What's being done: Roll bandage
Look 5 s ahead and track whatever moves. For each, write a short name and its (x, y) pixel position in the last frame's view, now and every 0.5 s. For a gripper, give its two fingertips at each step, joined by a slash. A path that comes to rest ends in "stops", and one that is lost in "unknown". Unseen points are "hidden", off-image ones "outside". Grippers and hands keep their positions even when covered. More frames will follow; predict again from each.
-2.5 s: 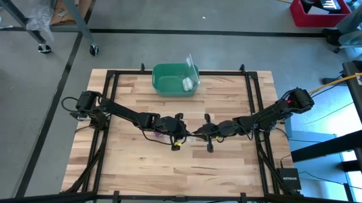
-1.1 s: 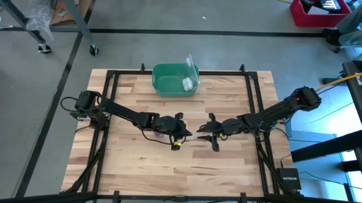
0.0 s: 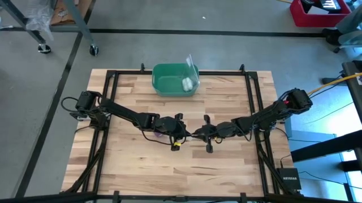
clear plastic bag: (179, 136) (178, 136) (179, 134) (180, 133) (180, 132) (181, 131) (182, 131) (182, 130) (183, 129) (184, 126) (184, 123)
robot's left gripper: (191, 135)/(191, 135) (191, 135)/(191, 135) (194, 133)/(194, 133) (192, 131)/(192, 133) (194, 131)/(194, 138) (192, 135)/(192, 141) (193, 135)/(193, 135) (196, 132)/(196, 132) (192, 123)/(192, 123) (176, 124)/(176, 126) (180, 131)/(181, 136)
robot's right gripper: (192, 136)/(192, 135) (191, 139)/(191, 137) (192, 140)/(191, 138) (191, 140)/(191, 139) (191, 140)/(191, 139) (192, 140)/(192, 139) (192, 140)/(191, 138) (191, 141)/(191, 139) (192, 142)/(192, 140) (191, 142)/(191, 139) (187, 143)/(187, 135)

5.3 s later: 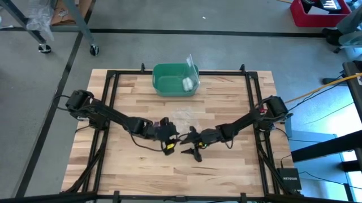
robot's left gripper: (179, 133)/(180, 139) (182, 134)/(184, 140) (187, 129)/(188, 135) (186, 129)/(186, 130) (187, 132)/(187, 132) (186, 132)/(186, 132) (186, 130)/(186, 131) (187, 131)/(187, 131) stops
robot's right gripper: (181, 152)/(180, 144) (197, 141)/(198, 132) (204, 138)/(205, 130) (199, 142)/(200, 134) (194, 146)/(193, 138) (191, 140)/(190, 131) (192, 141)/(191, 132) (192, 139)/(191, 130) (191, 135)/(190, 127) (192, 143)/(190, 135) (189, 140)/(189, 135)

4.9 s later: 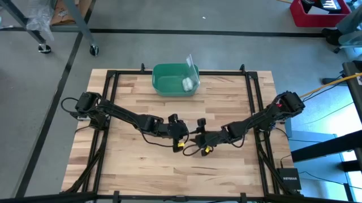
clear plastic bag: (186, 125) (185, 126) (185, 126) (177, 125) (169, 124) (144, 120) (139, 120) (140, 120) (143, 120) (144, 117) (144, 117)
robot's left gripper: (187, 133)/(187, 133) (187, 130)/(187, 130) (187, 120)/(187, 120) (182, 123)/(182, 124) (169, 121)/(169, 121) (144, 117)/(144, 117) (135, 115)/(135, 115) stops
robot's right gripper: (190, 140)/(189, 134) (190, 140)/(190, 140) (190, 143)/(190, 142) (188, 146)/(188, 145) (173, 134)/(173, 134) (145, 131)/(145, 130) (140, 130)/(140, 129) (145, 136)/(144, 129) (145, 137)/(143, 130) (157, 133)/(158, 125) (154, 135)/(156, 124)

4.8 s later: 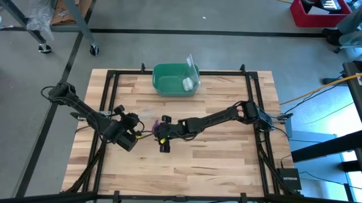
clear plastic bag: (144, 117) (144, 116) (145, 117) (145, 117) (145, 117) (145, 117) (145, 117) (146, 117) (149, 117) (152, 116) (152, 116)
robot's left gripper: (137, 115)/(138, 115) (137, 114)/(138, 114) (140, 116)/(140, 116) (140, 116)/(140, 116) (140, 116)/(140, 116) (140, 116)/(140, 116) (141, 116)/(141, 116) (140, 117)/(140, 118) (143, 120)/(143, 120) (147, 121)/(147, 121) (148, 122)/(148, 122)
robot's right gripper: (155, 138)/(155, 130) (151, 135)/(154, 124) (153, 133)/(155, 124) (154, 134)/(157, 125) (157, 129)/(160, 121) (158, 128)/(160, 120) (160, 129)/(162, 121) (160, 123)/(161, 122) (155, 127)/(155, 127) (156, 126)/(156, 125) (156, 123)/(156, 122)

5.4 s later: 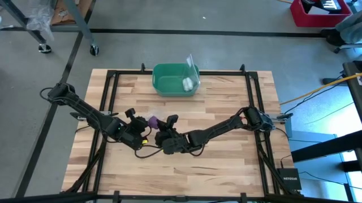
clear plastic bag: (151, 115) (150, 113) (152, 114) (154, 116) (154, 120) (154, 121) (154, 122) (154, 122) (154, 125) stops
purple bandage roll: (153, 122) (156, 123) (156, 123) (154, 128) (161, 134) (163, 137) hidden hidden hidden hidden hidden
robot's right gripper: (157, 120)/(157, 119) (160, 121)/(160, 120) (159, 122)/(159, 121) (156, 124)/(156, 123) (160, 132)/(160, 132) (170, 136)/(171, 129) (152, 138)/(151, 129) (152, 127)/(152, 120) (152, 142)/(151, 135) stops

